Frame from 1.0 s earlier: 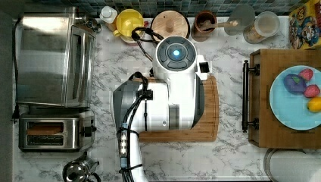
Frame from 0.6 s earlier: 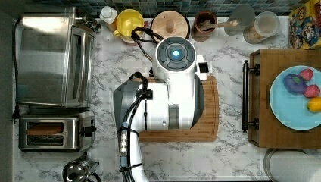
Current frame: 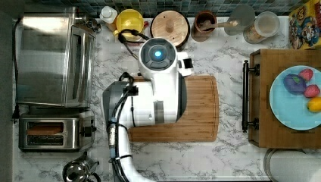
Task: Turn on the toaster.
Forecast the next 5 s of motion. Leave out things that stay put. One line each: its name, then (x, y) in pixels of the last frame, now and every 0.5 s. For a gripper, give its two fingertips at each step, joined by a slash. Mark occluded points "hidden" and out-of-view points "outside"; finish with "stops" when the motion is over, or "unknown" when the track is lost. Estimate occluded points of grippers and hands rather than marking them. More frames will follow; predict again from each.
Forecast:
gripper: (160, 82)/(156, 80) (131, 88)/(127, 87) (108, 111)/(104, 110) (97, 121)/(92, 121) (91, 128)/(86, 128) (85, 136)/(80, 136) (86, 133)/(81, 133) (89, 136)/(84, 136) (90, 134)/(86, 135) (91, 134)/(87, 134) (94, 131)/(89, 132)

